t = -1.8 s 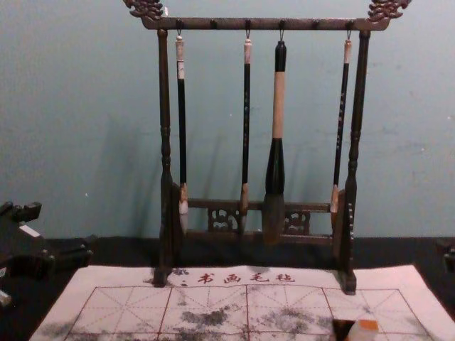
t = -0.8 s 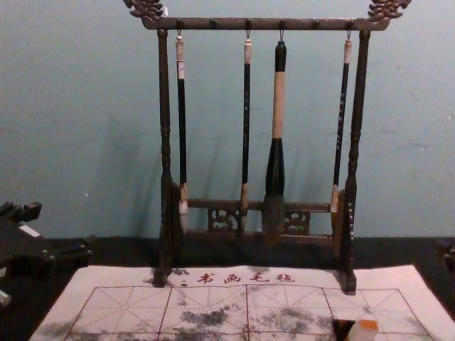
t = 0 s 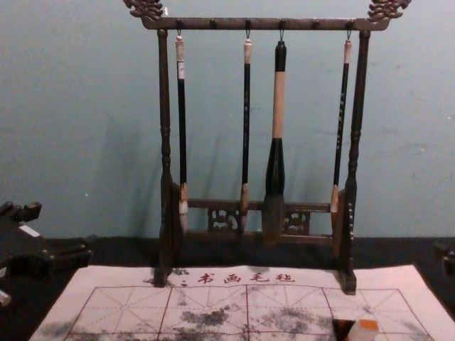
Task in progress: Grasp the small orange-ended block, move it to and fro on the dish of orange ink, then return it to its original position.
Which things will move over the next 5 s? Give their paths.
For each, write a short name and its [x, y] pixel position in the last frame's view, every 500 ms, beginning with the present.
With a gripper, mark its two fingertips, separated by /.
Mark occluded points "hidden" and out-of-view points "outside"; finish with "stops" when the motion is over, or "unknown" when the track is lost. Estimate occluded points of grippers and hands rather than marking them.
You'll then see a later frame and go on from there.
small orange-ended block: [360, 335] [360, 335] [360, 335] [360, 335] [360, 335] [361, 335] [361, 334] [361, 332] [358, 320] [356, 290] [319, 279]
robot's right gripper: [439, 245]/outside [427, 294]/outside outside/[414, 286] outside/[371, 288] outside/[354, 291] outside/[354, 292] outside/[351, 305] [352, 329]/[353, 318] [350, 311]/[351, 301] [353, 273]/[353, 264] [313, 250]/[314, 241]

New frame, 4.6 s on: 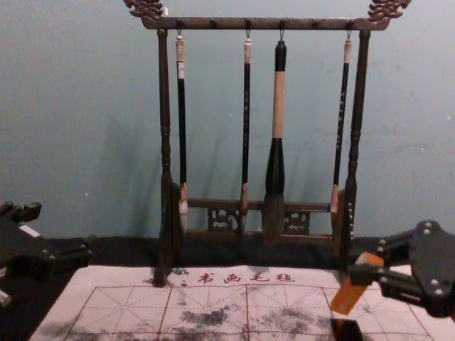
small orange-ended block: [356, 283] [309, 278] [278, 304] [263, 319] [254, 323] [247, 325] [251, 324] [263, 327] [265, 331] [263, 336] [259, 339]
robot's right gripper: [350, 265]/[351, 256] [299, 254]/[299, 246] [266, 291]/[266, 282] [251, 309]/[251, 301] [240, 311]/[241, 303] [235, 315]/[235, 307] [239, 312]/[239, 304] [251, 318]/[251, 309] [260, 325]/[260, 316] outside/[258, 333] outside/[243, 337]

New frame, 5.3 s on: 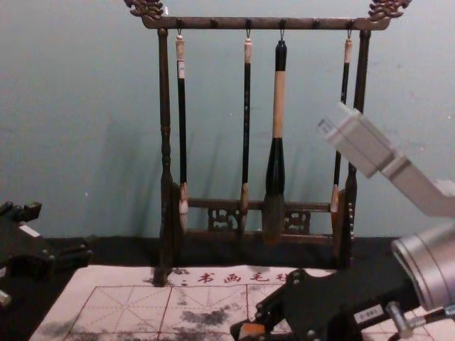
small orange-ended block: [250, 339] [240, 339] [231, 337] [235, 332] [242, 329] [255, 328] [266, 330] [273, 334] [269, 338] [254, 339] [239, 338]
robot's right gripper: outside/[234, 335] outside/[224, 333] [215, 338]/[215, 329] [216, 327]/[217, 317] [229, 321]/[229, 312] [243, 320]/[243, 311] [255, 322]/[255, 313] [261, 332]/[260, 322] outside/[255, 334] outside/[237, 337] outside/[221, 332]

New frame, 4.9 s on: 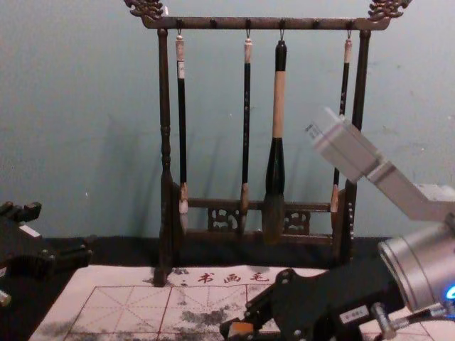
small orange-ended block: [240, 339] [232, 335] [235, 330] [247, 328] [260, 328] [273, 331] [274, 336] [261, 338] [244, 338] [232, 335] [236, 331]
robot's right gripper: outside/[223, 333] [216, 333]/[216, 323] [220, 323]/[221, 314] [234, 316]/[234, 307] [248, 317]/[248, 307] [261, 324]/[261, 314] [260, 336]/[260, 326] outside/[245, 332] outside/[225, 331] [214, 334]/[215, 324] [221, 324]/[221, 315]

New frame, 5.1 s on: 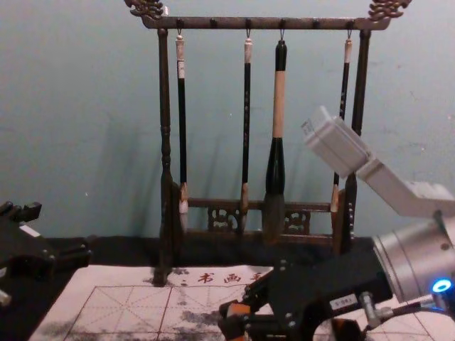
small orange-ended block: [237, 330] [248, 327] [254, 325] [285, 284] [330, 274] [358, 295] [361, 306] [356, 315] [352, 323] [352, 325] [352, 327]
robot's right gripper: [224, 323]/[224, 313] [237, 317]/[237, 308] [242, 313]/[242, 304] [274, 266]/[274, 257] [339, 251]/[339, 242] [356, 280]/[356, 271] [348, 285]/[348, 276] [346, 296]/[346, 288] [341, 313]/[341, 304] [341, 314]/[341, 305] [338, 321]/[339, 298]

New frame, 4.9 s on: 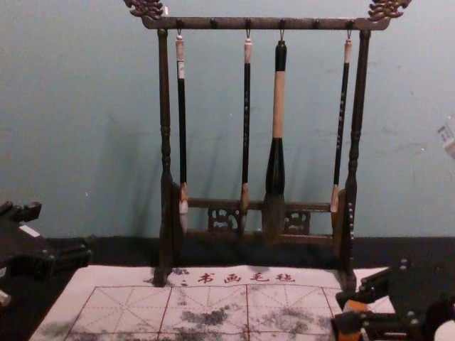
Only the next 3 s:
robot's right gripper: [339, 318]/[340, 300] [337, 332]/[338, 288] [330, 273]/[343, 226] [370, 233]/[413, 211] [387, 252]/[436, 237] stops

